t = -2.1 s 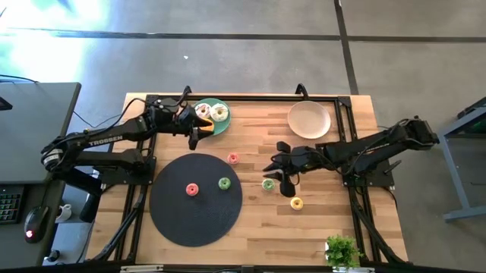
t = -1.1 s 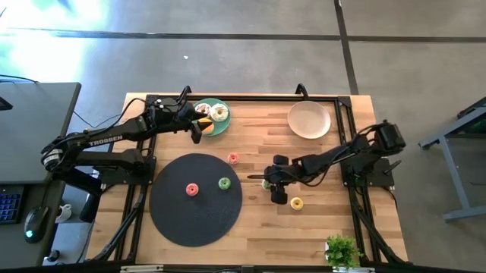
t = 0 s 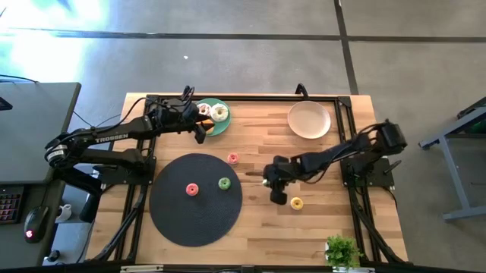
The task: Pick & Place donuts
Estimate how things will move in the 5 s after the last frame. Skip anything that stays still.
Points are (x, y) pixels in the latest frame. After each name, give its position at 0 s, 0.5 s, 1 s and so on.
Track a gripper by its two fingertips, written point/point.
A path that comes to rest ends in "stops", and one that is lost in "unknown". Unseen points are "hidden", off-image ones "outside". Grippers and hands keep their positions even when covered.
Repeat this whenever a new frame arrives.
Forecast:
small light green donut with yellow underside: (268, 181) hidden hidden hidden hidden hidden hidden (300, 124) stops
robot's left gripper: (210, 118)/(215, 124) (215, 119)/(218, 125) (215, 119)/(218, 126) (215, 119)/(218, 126) (216, 121)/(218, 128) (216, 121)/(218, 128) (220, 127)/(220, 136) (225, 137)/(223, 147) (227, 152)/(225, 162) stops
robot's right gripper: (267, 186)/(268, 183) (300, 128)/(300, 127) (306, 120)/(307, 120) (303, 122)/(306, 121) (291, 124)/(297, 121) (294, 121)/(299, 118) (289, 152)/(291, 148) (291, 180)/(292, 175) (302, 196)/(302, 190) (300, 205)/(300, 199) (299, 204)/(299, 199)

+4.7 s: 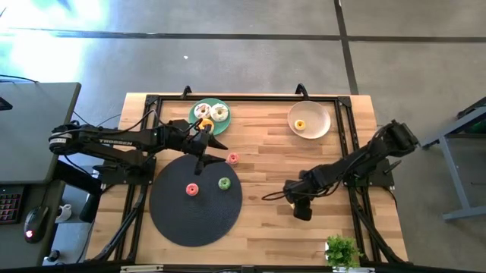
small yellow donut: (296, 203) hidden hidden hidden hidden hidden hidden hidden (310, 125) stops
robot's left gripper: (228, 150)/(226, 160) (228, 150)/(226, 160) (228, 149)/(226, 159) (228, 148)/(227, 158) (228, 147)/(227, 157) (228, 147)/(227, 157) (226, 149)/(228, 158) (228, 153)/(231, 160) (231, 151)/(233, 156) (235, 152)/(236, 158) (232, 152)/(235, 161)
robot's right gripper: (298, 204)/(299, 199) (298, 201)/(299, 199) (308, 141)/(308, 141) (312, 124)/(312, 124) (310, 129)/(312, 127) (312, 128)/(317, 123) (296, 125)/(301, 120) (268, 148)/(270, 141) (258, 157)/(260, 149) (249, 162)/(249, 154) (247, 161)/(248, 153)

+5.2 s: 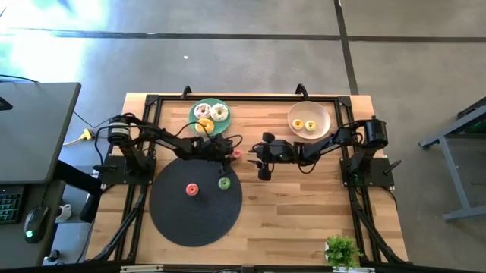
small pink donut: (236, 154) (246, 159) (247, 159) (248, 158) (253, 162) hidden (308, 126) (305, 130) hidden hidden (305, 133)
robot's left gripper: (234, 154)/(236, 159) (245, 159)/(245, 162) (245, 158)/(245, 161) (247, 157)/(247, 160) (245, 156)/(246, 165) (245, 155)/(246, 165) (245, 155)/(246, 165) (245, 155)/(246, 165) (243, 155)/(243, 166) (215, 155)/(215, 166) (202, 177)/(201, 188)
robot's right gripper: (247, 160)/(248, 153) (248, 163)/(248, 155) (249, 164)/(249, 156) (249, 162)/(249, 157) (253, 164)/(254, 162) (289, 125)/(291, 124) (304, 130)/(305, 128) (307, 131)/(310, 128) (299, 130)/(304, 124) (270, 157)/(271, 149) (246, 177)/(246, 169)

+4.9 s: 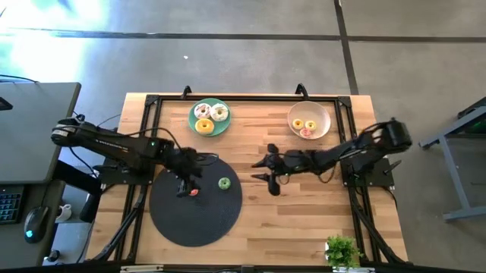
small green donut: (224, 184) (224, 184) (224, 184) hidden hidden hidden (301, 114) hidden (301, 114) stops
small red donut: (192, 190) (192, 190) (193, 190) (195, 190) (196, 190) (196, 190) (196, 190) (196, 190) (197, 189) (206, 189) (219, 186)
round black placemat: (196, 199) (196, 199) (197, 199) (199, 199) (200, 199) (200, 199) (200, 199) (200, 199) (201, 200) (204, 201) (207, 202)
robot's left gripper: (202, 177)/(201, 188) (203, 177)/(202, 189) (203, 177)/(202, 189) (204, 177)/(203, 188) (205, 175)/(204, 186) (208, 175)/(208, 187) (209, 176)/(208, 187) (200, 182)/(199, 193) (191, 181)/(194, 191) (203, 187)/(203, 189) (217, 182)/(218, 183)
robot's right gripper: (251, 176)/(252, 167) (226, 182)/(226, 174) (226, 183)/(226, 179) (252, 149)/(253, 148) (304, 121)/(305, 121) (305, 111)/(306, 111) (301, 113)/(306, 112) (279, 131)/(283, 128) (265, 151)/(267, 146) (255, 176)/(254, 170) (234, 187)/(233, 181)

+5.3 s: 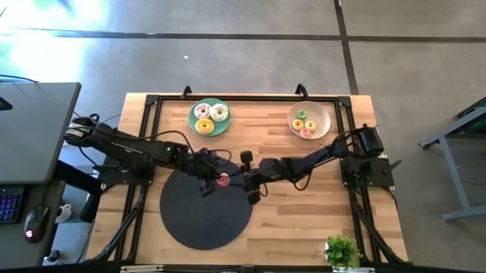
small red donut: (223, 180) (224, 180) (225, 181) (226, 182) (227, 183) (241, 160) (292, 117) hidden hidden hidden hidden
robot's left gripper: (220, 176)/(221, 177) (222, 178)/(222, 179) (223, 179)/(223, 180) (225, 179)/(226, 180) (226, 177)/(227, 178) (227, 168)/(229, 175) stops
robot's right gripper: (229, 184)/(228, 178) (231, 182)/(229, 177) (232, 185)/(229, 181) (229, 185)/(227, 181) (229, 184)/(229, 183) (241, 160)/(241, 160) (294, 118)/(295, 117) (322, 113)/(322, 113) (319, 114)/(319, 114) (316, 115)/(317, 115) (315, 116)/(318, 113)

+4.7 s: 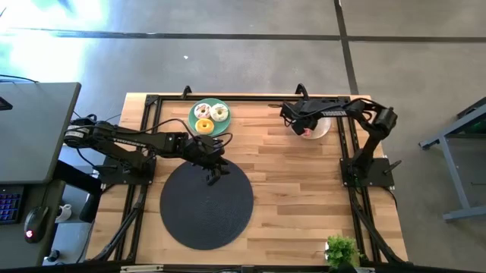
robot's left gripper: (228, 164)/(230, 172) (228, 164)/(230, 173) (228, 165)/(230, 173) (228, 165)/(230, 173) (228, 165)/(230, 173) (228, 165)/(230, 173) (226, 157)/(227, 166) (200, 144)/(201, 154) (183, 144)/(182, 155) (185, 154)/(182, 164) (190, 161)/(187, 171)
robot's right gripper: (314, 116)/(316, 114) (314, 118)/(318, 114) (312, 117)/(316, 113) (311, 114)/(316, 110) (305, 121)/(309, 117) (302, 112)/(307, 108) (301, 109)/(306, 104) (305, 134)/(308, 127) (301, 152)/(301, 144) (312, 159)/(311, 152) (308, 163)/(307, 156)

